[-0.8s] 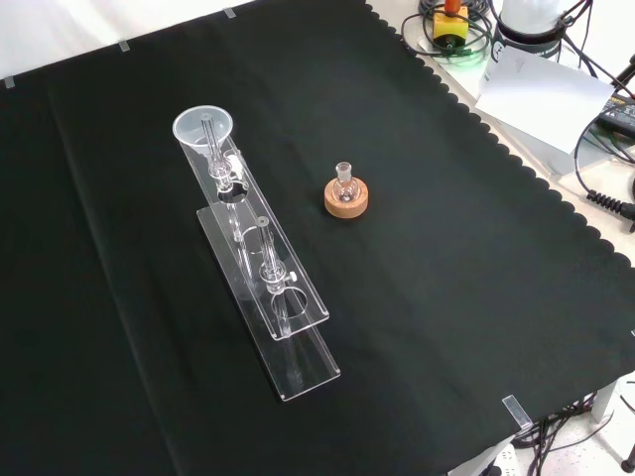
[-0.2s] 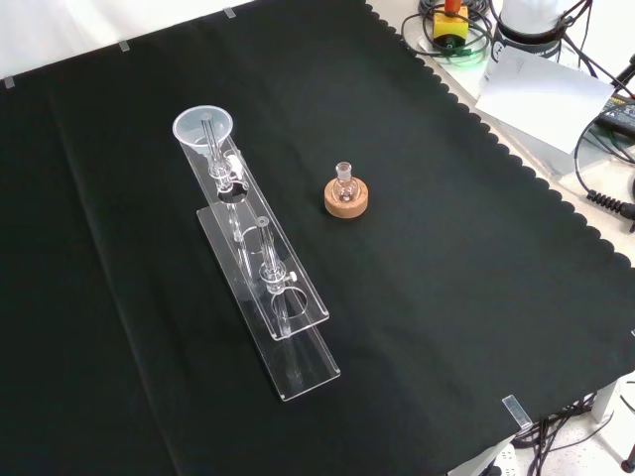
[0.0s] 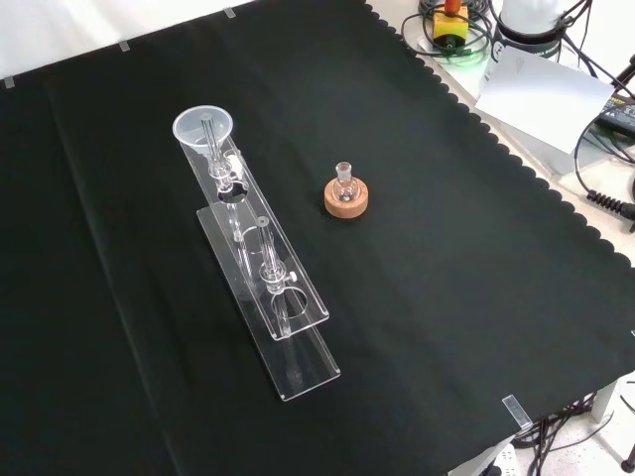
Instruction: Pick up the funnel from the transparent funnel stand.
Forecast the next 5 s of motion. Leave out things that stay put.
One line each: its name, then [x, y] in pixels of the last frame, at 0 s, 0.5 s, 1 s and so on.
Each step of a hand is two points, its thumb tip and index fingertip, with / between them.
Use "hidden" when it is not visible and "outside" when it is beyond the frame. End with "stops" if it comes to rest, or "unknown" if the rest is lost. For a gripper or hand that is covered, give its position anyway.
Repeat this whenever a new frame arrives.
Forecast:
white five-fingered robot hand: outside outside outside outside [244, 85]/[158, 72] [242, 107]/[155, 99] [243, 119]/[155, 114] [245, 126]/[156, 123] [244, 130]/[154, 128] [243, 132]/[153, 131] [249, 128]/[160, 129]

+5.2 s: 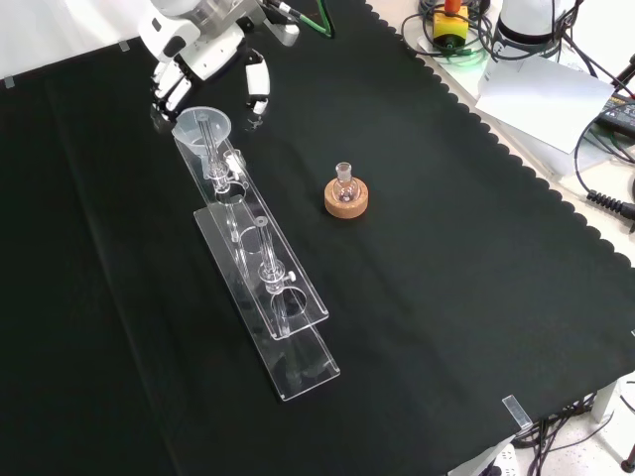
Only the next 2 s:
translucent plastic funnel: [201, 132] [201, 132] [201, 132] [212, 127] [214, 115]
white five-fingered robot hand: [251, 127]/[163, 129] [254, 133]/[161, 135] [249, 137]/[158, 142] [246, 139]/[173, 142] [249, 130]/[173, 130]

